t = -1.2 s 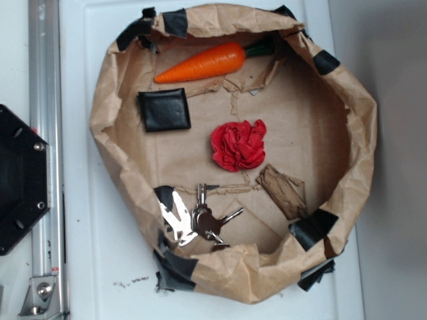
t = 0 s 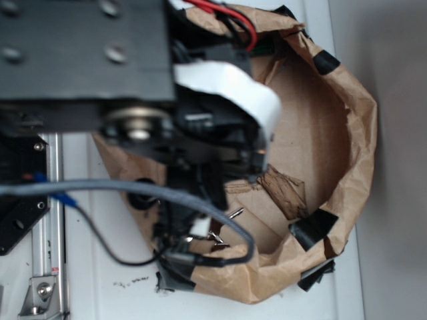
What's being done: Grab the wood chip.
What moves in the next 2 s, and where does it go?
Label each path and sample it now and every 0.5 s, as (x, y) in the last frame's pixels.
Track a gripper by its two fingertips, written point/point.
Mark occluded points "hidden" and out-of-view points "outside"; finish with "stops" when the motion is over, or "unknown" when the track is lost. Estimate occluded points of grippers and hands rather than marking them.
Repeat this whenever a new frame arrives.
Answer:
black robot gripper: (204, 83)/(197, 170) (257, 119)/(249, 198) (276, 143)/(265, 212) (287, 162)/(274, 220) (292, 168)/(280, 219)

